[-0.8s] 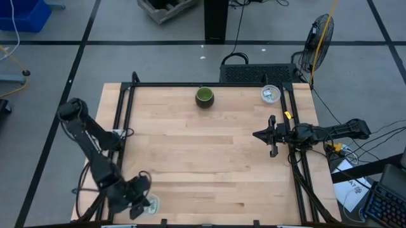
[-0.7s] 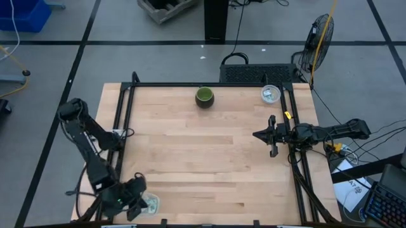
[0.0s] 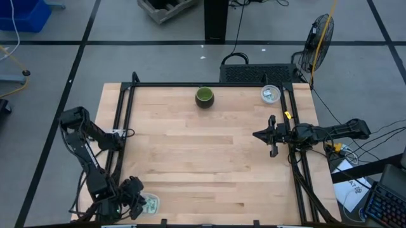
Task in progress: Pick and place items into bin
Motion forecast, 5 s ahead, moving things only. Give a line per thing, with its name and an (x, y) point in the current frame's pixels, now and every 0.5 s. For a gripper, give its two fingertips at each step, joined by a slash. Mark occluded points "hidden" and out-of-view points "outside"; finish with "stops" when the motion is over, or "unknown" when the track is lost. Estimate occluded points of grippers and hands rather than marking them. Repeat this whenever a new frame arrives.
robot's left gripper: (145, 201)/(146, 204) (171, 172)/(171, 172) (197, 144)/(197, 145) (188, 135)/(188, 135) (173, 134)/(173, 134) (168, 134)/(168, 134) (163, 134)/(163, 134) stops

